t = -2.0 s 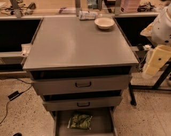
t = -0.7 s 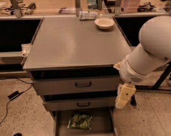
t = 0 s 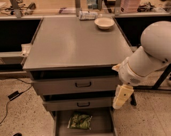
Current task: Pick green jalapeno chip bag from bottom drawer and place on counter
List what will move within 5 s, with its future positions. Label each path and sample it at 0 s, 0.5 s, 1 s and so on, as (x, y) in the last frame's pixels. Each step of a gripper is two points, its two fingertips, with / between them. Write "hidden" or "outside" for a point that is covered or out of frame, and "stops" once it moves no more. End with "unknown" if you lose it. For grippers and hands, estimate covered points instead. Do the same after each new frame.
robot gripper: (112, 68)/(116, 108) (100, 82)/(100, 121) (90, 96)/(90, 135) (87, 99)/(88, 135) (91, 108)/(93, 135) (95, 113)/(98, 135) (94, 110)/(98, 135) (91, 112)/(97, 135) (88, 113)/(92, 135) (88, 115)/(92, 135) (90, 116)/(92, 135)

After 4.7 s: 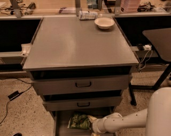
green jalapeno chip bag: (80, 121) (80, 121) (80, 121) (80, 121) (80, 121) (80, 121) (78, 121) (75, 122) (81, 122) (93, 120) (104, 122)
robot gripper: (88, 116)/(92, 135) (91, 116)/(92, 135) (91, 116)/(90, 135) (91, 114)/(86, 135) (93, 114)/(86, 134) (95, 116)/(89, 132) (90, 119)/(87, 127) (85, 122)/(84, 124) (89, 119)/(89, 122) (97, 115)/(97, 119) (104, 110)/(103, 113)

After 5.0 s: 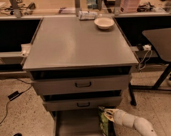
green jalapeno chip bag: (104, 122) (101, 119) (101, 113) (102, 103) (102, 95) (98, 82) (96, 68) (96, 58) (94, 45) (90, 26) (91, 26)
robot gripper: (104, 110)/(103, 113) (101, 111)/(102, 114) (103, 108)/(103, 111) (106, 100)/(105, 103) (106, 90)/(105, 94) (101, 73)/(100, 78) (99, 54)/(98, 59) (98, 40)/(98, 45) (97, 27)/(96, 32) (95, 9)/(94, 14) (96, 10)/(95, 15)

